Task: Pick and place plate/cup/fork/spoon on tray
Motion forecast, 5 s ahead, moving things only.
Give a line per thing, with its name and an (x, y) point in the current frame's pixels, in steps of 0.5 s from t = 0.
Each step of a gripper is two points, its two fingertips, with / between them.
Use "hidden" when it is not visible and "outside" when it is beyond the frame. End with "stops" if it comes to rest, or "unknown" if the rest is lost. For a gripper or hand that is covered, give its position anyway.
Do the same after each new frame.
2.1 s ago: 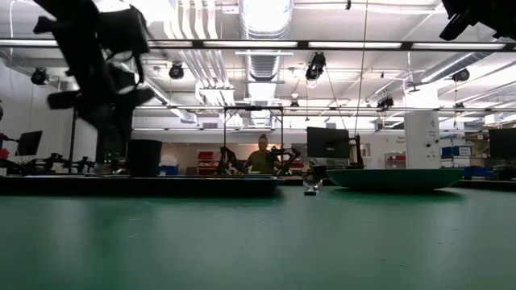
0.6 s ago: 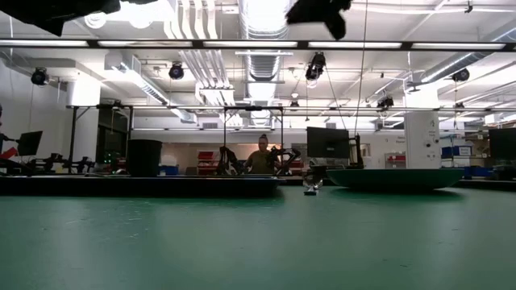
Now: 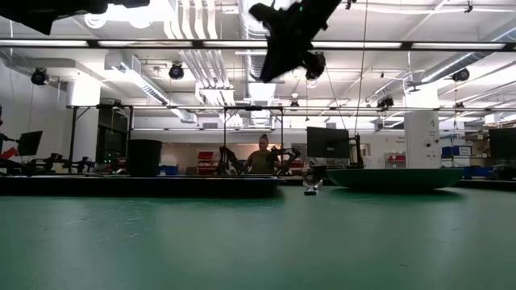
left gripper: outside (172, 46)/(171, 42) (170, 61)/(169, 57) (169, 63)/(168, 59) (163, 55)/(162, 51) (159, 48)/(158, 44) (160, 49)/(159, 45) (152, 69)/(153, 65) (94, 145)/(102, 144) (67, 175)/(78, 174) (62, 178)/(73, 177)
right gripper: (261, 79)/(265, 82) (286, 118)/(292, 122) (286, 134)/(299, 135) (283, 148)/(296, 150) (294, 160)/(309, 163) (304, 180)/(315, 183) (291, 171)/(308, 175) (277, 114)/(292, 118) (283, 66)/(294, 70) (286, 60)/(295, 63) (287, 61)/(296, 64)

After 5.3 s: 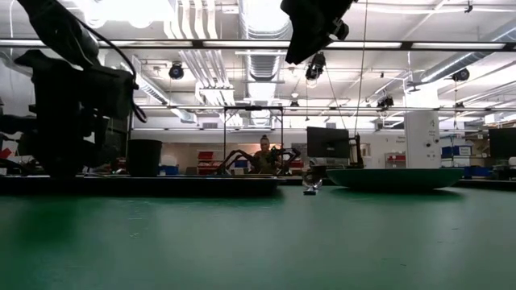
fork with red handle: (74, 176) (88, 163) (153, 95) (194, 34) (199, 34) (203, 33) (208, 36) (215, 48) (235, 69) (240, 74) (240, 75)
left gripper: (60, 180)/(70, 179) (79, 167)/(86, 165) (159, 95)/(163, 91) (200, 33)/(202, 27) (206, 32)/(207, 25) (211, 32)/(212, 24) (215, 33)/(216, 23) (214, 39)/(216, 28) (214, 59)/(219, 50) (243, 64)/(245, 59) (239, 69)/(240, 65)
right gripper: (287, 62)/(296, 64) (286, 61)/(295, 64) (273, 52)/(281, 58) (236, 33)/(245, 43) (234, 21)/(240, 29) (231, 9)/(235, 14) (229, 2)/(232, 5) (231, 11)/(234, 16) (244, 30)/(248, 36) (248, 35)/(252, 42) (248, 35)/(252, 43)

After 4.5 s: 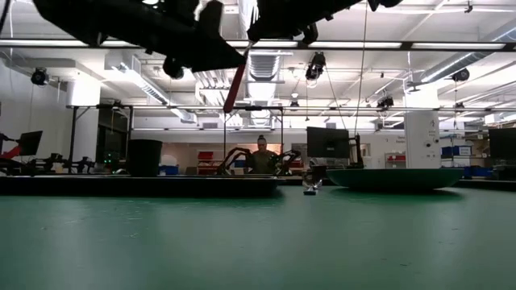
fork with red handle: (240, 74) (240, 75) (238, 73) (240, 73) (240, 72) (232, 69) (234, 68) (160, 115) (100, 152) (73, 176) hidden
left gripper: (243, 64)/(245, 59) (239, 69)/(240, 65) (242, 74)/(243, 70) (239, 72)/(240, 67) (246, 68)/(247, 64) (248, 66)/(249, 63) (250, 68)/(250, 64) (174, 116)/(178, 114) (101, 160)/(107, 157) (77, 180)/(84, 179) (69, 179)/(85, 179)
right gripper: (248, 35)/(252, 42) (248, 35)/(252, 43) (248, 33)/(252, 41) (248, 35)/(252, 43) (248, 34)/(252, 42) (248, 31)/(251, 39) (247, 33)/(251, 40) (265, 33)/(277, 39) (285, 27)/(294, 33) (294, 35)/(304, 39) (295, 35)/(305, 40)

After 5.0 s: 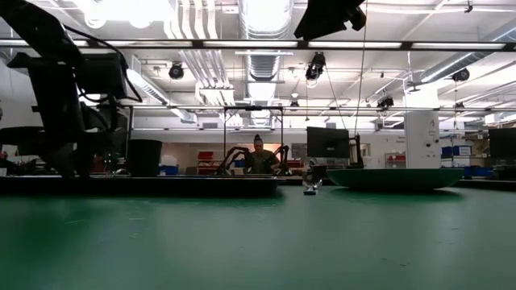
left gripper: (69, 179)/(85, 179) (119, 147)/(132, 145) (165, 103)/(174, 98) (188, 55)/(192, 48) (177, 55)/(180, 50) (167, 55)/(168, 51) stops
right gripper: (295, 35)/(305, 40) (301, 36)/(309, 43) (288, 33)/(296, 42) (259, 40)/(267, 49) (270, 92)/(282, 95) (281, 143)/(297, 140) (301, 162)/(318, 158) (302, 169)/(320, 164) (302, 177)/(317, 174) (302, 185)/(313, 184) (302, 187)/(310, 187)

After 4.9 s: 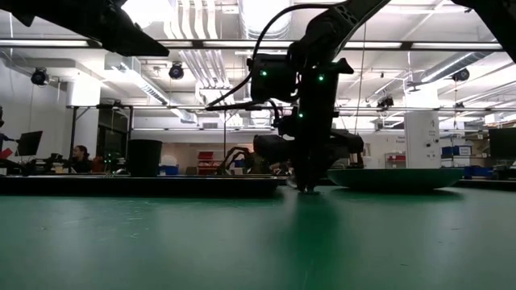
spoon with blue handle: (302, 188) (306, 188) (307, 188) (307, 188) (306, 181) (303, 170) (301, 159) (270, 99) (252, 61) (247, 49) (241, 44)
left gripper: (169, 56)/(169, 51) (169, 52)/(169, 47) (170, 51)/(170, 46) (171, 52)/(171, 47) (171, 53)/(172, 48) (172, 53)/(173, 48) (172, 53)/(173, 48) (184, 41)/(184, 33) (197, 31)/(197, 20) (210, 26)/(209, 11) (225, 29)/(224, 9)
right gripper: (302, 192)/(310, 192) (302, 168)/(308, 169) (302, 173)/(306, 174) (300, 184)/(310, 181) (299, 179)/(311, 175) (300, 169)/(309, 167) (301, 159)/(307, 158) (266, 98)/(271, 100) (247, 61)/(251, 64) (244, 49)/(247, 53) (237, 42)/(241, 47)

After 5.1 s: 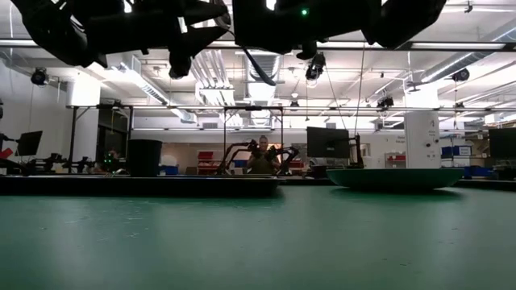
spoon with blue handle: (240, 43) (239, 50) (229, 56) (192, 99) (154, 141) hidden hidden hidden hidden hidden hidden
left gripper: (228, 29)/(227, 9) (224, 39)/(223, 34) (221, 48)/(220, 43) (190, 92)/(192, 87) (159, 135)/(163, 130) (146, 158)/(152, 154) (144, 167)/(152, 164) (142, 177)/(152, 175) (130, 179)/(139, 177) (114, 179)/(123, 178) (105, 179)/(114, 178)
right gripper: (235, 41)/(239, 45) (235, 47)/(240, 52) (235, 57)/(237, 64) (261, 58)/(265, 64) (288, 59)/(292, 64) (300, 60)/(304, 65) (301, 61)/(305, 66) (301, 63)/(306, 68) stops

